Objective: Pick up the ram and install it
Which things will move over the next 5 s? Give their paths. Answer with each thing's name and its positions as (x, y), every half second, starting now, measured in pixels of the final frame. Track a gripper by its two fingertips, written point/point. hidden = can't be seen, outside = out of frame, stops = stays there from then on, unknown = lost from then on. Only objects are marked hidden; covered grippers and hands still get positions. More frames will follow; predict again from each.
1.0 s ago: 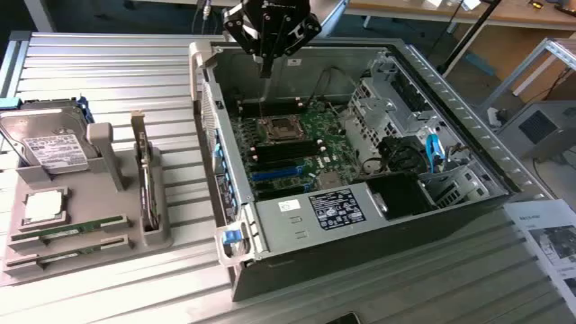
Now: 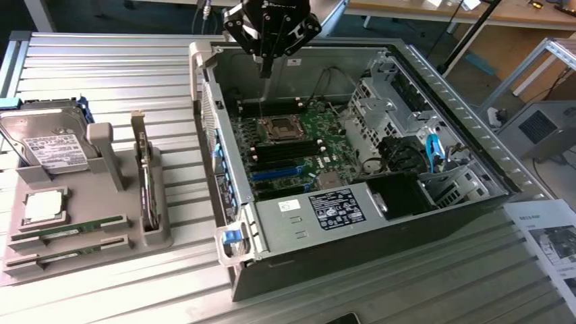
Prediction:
gripper: (265, 77)/(265, 77) (264, 77)/(264, 77) (260, 78)/(259, 78) (255, 78)/(255, 78) (250, 78)/(250, 78) (245, 79)/(245, 79) (240, 79)/(239, 79) (233, 79)/(233, 79) (225, 80)/(225, 80) (216, 81)/(216, 81) (205, 81)/(205, 81)

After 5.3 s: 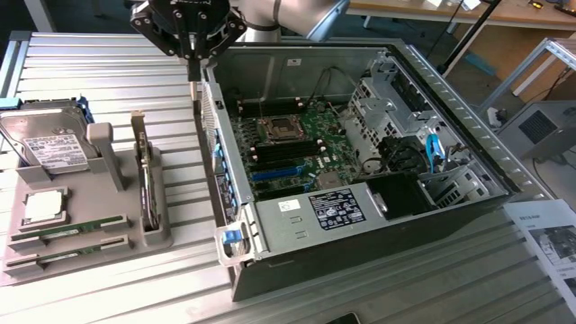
gripper: (200, 82)/(199, 82) (190, 82)/(189, 82) (178, 83)/(177, 83) (168, 84)/(167, 84) (157, 85)/(157, 85) (145, 86)/(145, 86) (134, 86)/(133, 86) (117, 88)/(116, 88) (102, 89)/(101, 89) (89, 90)/(88, 90) (74, 91)/(73, 91)

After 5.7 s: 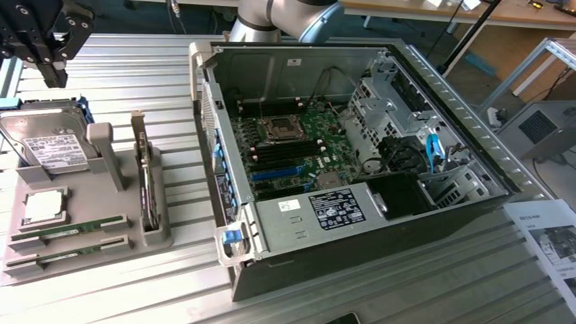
gripper: (68, 91)/(67, 91) (68, 91)/(67, 91) (67, 93)/(67, 93) (67, 96)/(67, 96) (67, 102)/(66, 102) (66, 107)/(66, 107) (66, 111)/(65, 111) (65, 116)/(65, 116) (65, 122)/(64, 122) (64, 127)/(63, 127) (64, 131)/(63, 131)

